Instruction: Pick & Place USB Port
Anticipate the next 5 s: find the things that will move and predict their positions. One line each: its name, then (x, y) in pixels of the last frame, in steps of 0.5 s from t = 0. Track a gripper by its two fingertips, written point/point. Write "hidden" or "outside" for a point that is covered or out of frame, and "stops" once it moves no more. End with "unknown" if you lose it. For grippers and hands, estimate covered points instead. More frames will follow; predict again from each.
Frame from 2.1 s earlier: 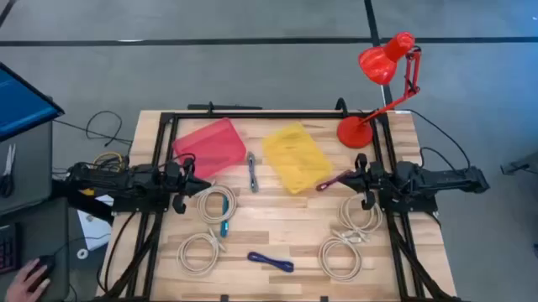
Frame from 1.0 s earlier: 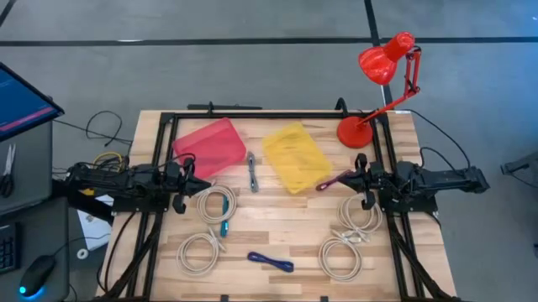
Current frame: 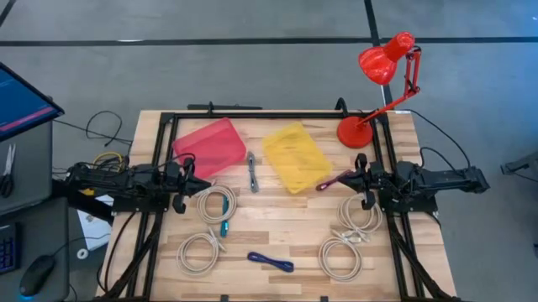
robot's left gripper: (211, 185)/(211, 185) (211, 185)/(211, 185) (211, 185)/(210, 185) (208, 180)/(208, 180) (210, 173)/(210, 173) (220, 166)/(220, 166) stops
robot's right gripper: (338, 179)/(338, 179) (338, 178)/(338, 178) (338, 178)/(338, 178) (344, 170)/(344, 170) (344, 170)/(344, 170) (361, 162)/(361, 162) (357, 168)/(357, 168) (353, 172)/(353, 170) (349, 175)/(350, 172) (346, 183)/(349, 172) (347, 171)/(349, 165)

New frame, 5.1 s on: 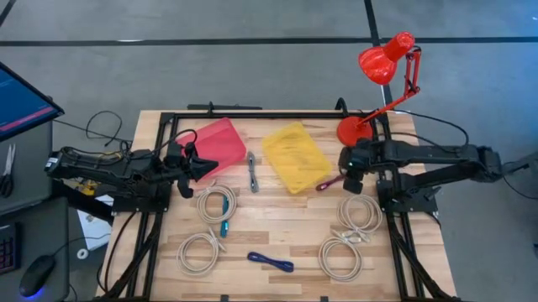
dark red bundled cable: (335, 180) (335, 180) (335, 180) (333, 176) (342, 177) (321, 151) (304, 145) (295, 145) (293, 146) (292, 147) (291, 150)
robot's right gripper: (346, 170)/(348, 163) (348, 176)/(348, 167) (345, 177)/(345, 169) (343, 175)/(343, 173) (360, 176)/(360, 176) (335, 154)/(335, 154) (312, 147)/(312, 147) (303, 151)/(303, 151) (301, 153)/(301, 153) stops

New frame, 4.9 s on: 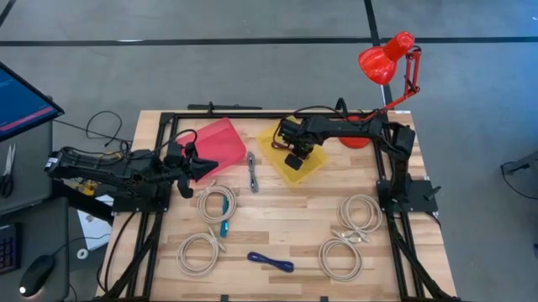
robot's right gripper: (298, 153)/(300, 150) (295, 159)/(296, 156) (289, 151)/(289, 151) (299, 148)/(299, 148) (315, 157)/(315, 157) (343, 190)/(343, 190) (361, 197)/(361, 197) (361, 203)/(362, 202) (344, 214)/(352, 210) (340, 220)/(348, 217) (342, 222)/(349, 219)

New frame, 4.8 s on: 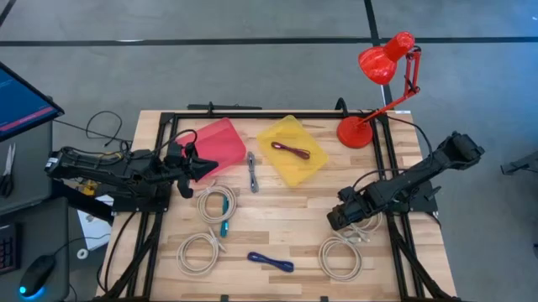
beige coiled cable: (360, 216) (359, 215) (354, 208) (340, 183) (308, 156) (284, 154) (262, 158) (241, 162) (232, 162) (228, 158) (225, 153)
robot's left gripper: (218, 164)/(218, 164) (218, 164)/(218, 164) (218, 164)/(218, 164) (218, 163)/(218, 163) (219, 153)/(218, 154) (227, 157)/(225, 155) (229, 155)/(226, 152) (229, 151)/(226, 148) (229, 150)/(227, 149) (229, 154)/(229, 154) (229, 154)/(229, 154)
robot's right gripper: (341, 222)/(349, 219) (345, 221)/(345, 221) (345, 219)/(345, 219) (332, 193)/(332, 193) (300, 165)/(300, 165) (281, 153)/(281, 153) (254, 166)/(254, 166) (243, 174)/(243, 174) (233, 175)/(233, 175) (236, 175)/(236, 173) (268, 169)/(269, 161)

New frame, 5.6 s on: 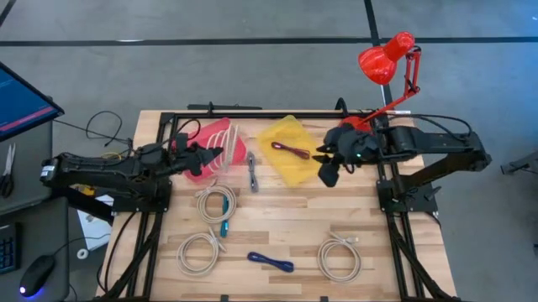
beige coiled cable: (221, 148) (215, 146) (209, 144) (207, 145) (209, 150) stops
robot's left gripper: (223, 148)/(223, 149) (210, 138)/(210, 138) (208, 142)/(209, 142) (212, 146)/(212, 146) (217, 149)/(218, 150) (217, 149)/(221, 150) (221, 148)/(225, 150) (225, 152)/(226, 154) (228, 161)/(228, 161) (237, 167)/(237, 168) (239, 161)/(239, 161)
robot's right gripper: (312, 157)/(315, 150) (333, 155)/(337, 151) (335, 167)/(339, 164) (334, 169)/(338, 166) (334, 169)/(338, 166) (335, 169)/(338, 166) (335, 169)/(338, 166) (335, 169)/(338, 166) (335, 172)/(338, 168) (332, 178)/(335, 174) (332, 180)/(335, 175)

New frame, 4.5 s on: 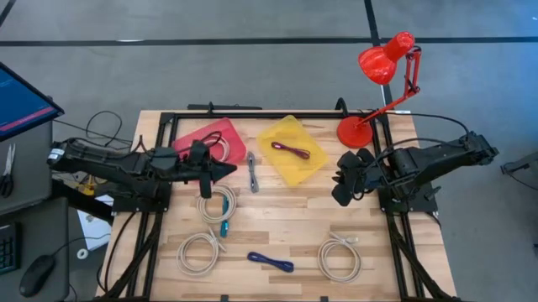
robot's left gripper: (237, 167)/(237, 168) (239, 161)/(239, 161) (241, 163)/(241, 163) (238, 145)/(238, 145) (253, 137)/(253, 137) (259, 158)/(259, 158) (255, 166)/(258, 166) (242, 174)/(251, 174) (247, 179)/(256, 177) (248, 181)/(257, 178) (249, 185)/(258, 182)
robot's right gripper: (332, 178)/(335, 174) (332, 180)/(335, 175) (316, 177)/(318, 172) (311, 162)/(314, 157) (320, 162)/(323, 157) (333, 156)/(337, 152) stops

